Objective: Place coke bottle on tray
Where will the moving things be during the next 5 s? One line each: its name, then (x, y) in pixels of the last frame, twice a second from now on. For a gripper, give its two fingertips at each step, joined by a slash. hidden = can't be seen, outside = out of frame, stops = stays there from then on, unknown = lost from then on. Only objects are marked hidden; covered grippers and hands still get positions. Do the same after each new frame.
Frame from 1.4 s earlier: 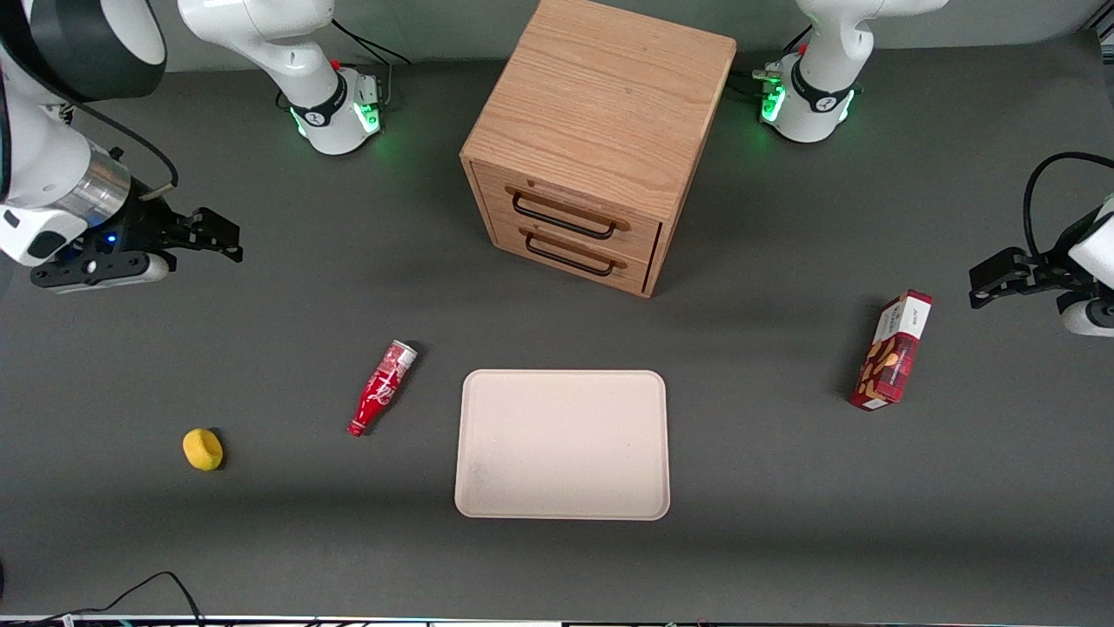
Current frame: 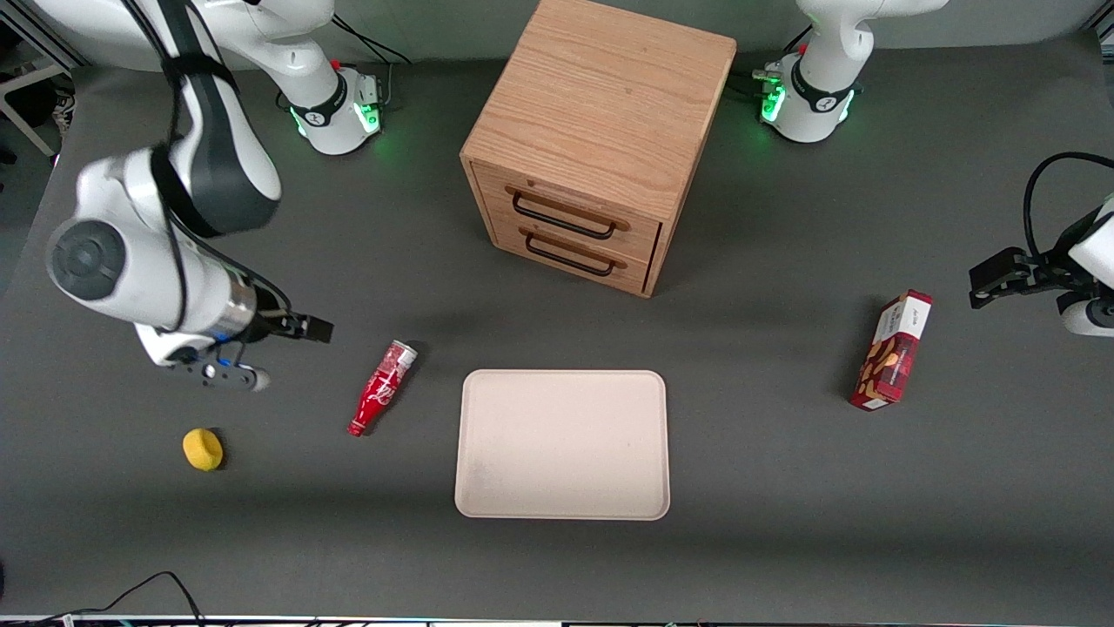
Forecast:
red coke bottle: (385, 385) (385, 385) (385, 385) (385, 385) (385, 386) (371, 372) (325, 323) (278, 283) (288, 295) (389, 357) (456, 407)
gripper: (284, 338)/(336, 348) (334, 372)/(378, 389) (359, 378)/(399, 397) (367, 377)/(404, 395) (375, 382)/(398, 393) (362, 375)/(386, 385) (313, 322)/(343, 332) (257, 272)/(292, 282) (267, 285)/(303, 293) (381, 357)/(414, 364) (446, 406)/(476, 410)

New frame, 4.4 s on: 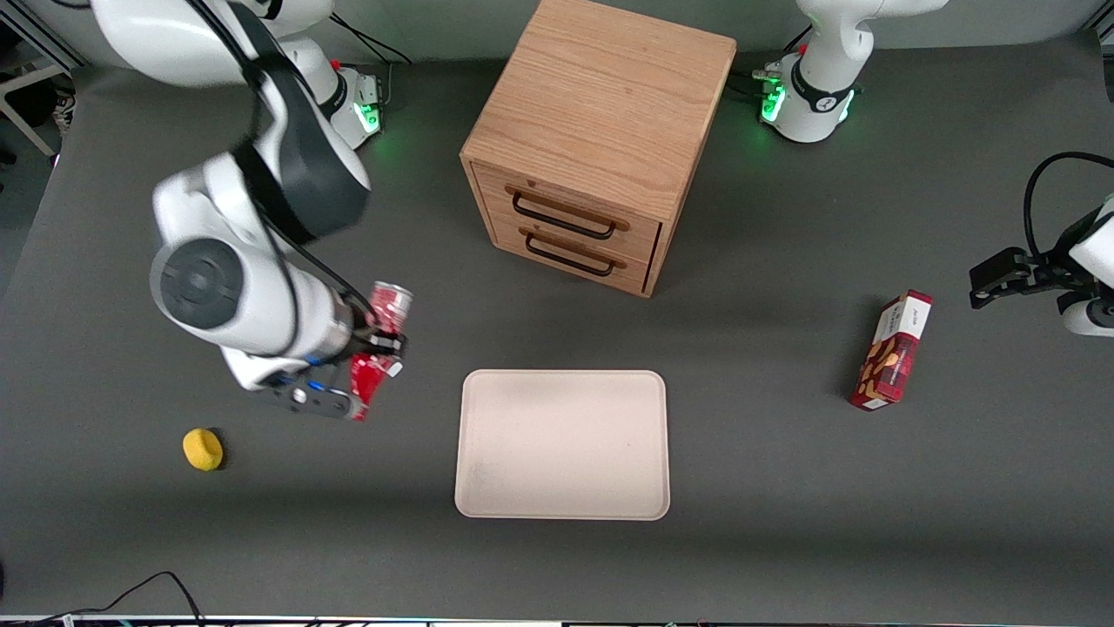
red coke bottle: (378, 348) (445, 398) (481, 427) (484, 433) stops
gripper: (360, 342)/(395, 349) (439, 399)/(470, 404) (466, 424)/(495, 424) (469, 431)/(497, 429) (470, 434)/(498, 431) (457, 436)/(504, 432) (457, 437)/(505, 433) (457, 437)/(505, 433) (456, 437)/(504, 434) (407, 400)/(461, 399) (306, 322)/(364, 322)

